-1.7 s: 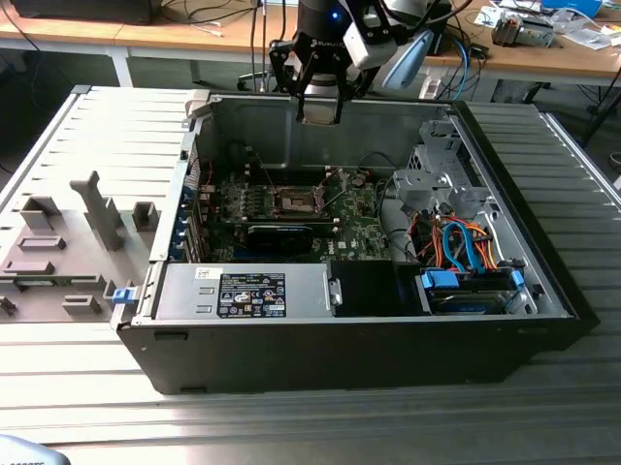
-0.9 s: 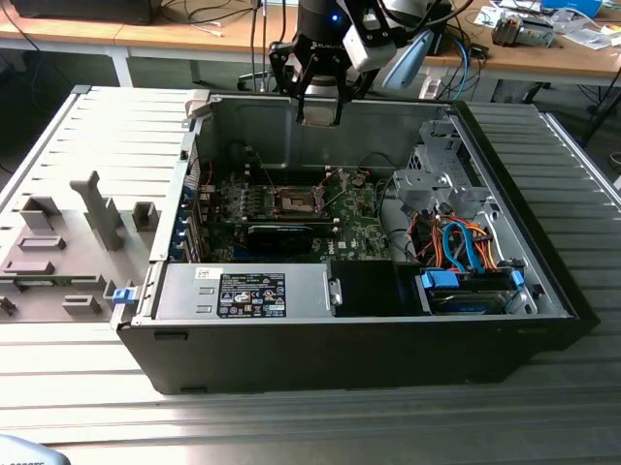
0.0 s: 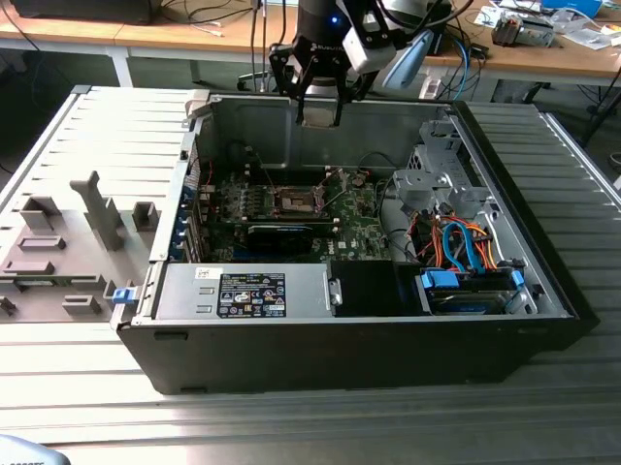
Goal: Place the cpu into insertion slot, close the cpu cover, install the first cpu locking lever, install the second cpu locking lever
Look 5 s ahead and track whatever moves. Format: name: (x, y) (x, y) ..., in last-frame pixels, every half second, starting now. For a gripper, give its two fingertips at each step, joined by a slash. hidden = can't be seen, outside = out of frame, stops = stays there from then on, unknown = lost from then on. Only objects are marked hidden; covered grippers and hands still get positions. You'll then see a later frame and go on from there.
silver cpu chip: (318, 117) (318, 118) (318, 119) (318, 120) (318, 120) (318, 121) (317, 122) (317, 124) (317, 127) stops
gripper: (333, 125)/(302, 123) (333, 125)/(302, 124) (333, 126)/(302, 124) (333, 127)/(302, 125) (333, 128)/(302, 126) (333, 128)/(302, 126) (333, 129)/(302, 127) (332, 133)/(301, 132) stops

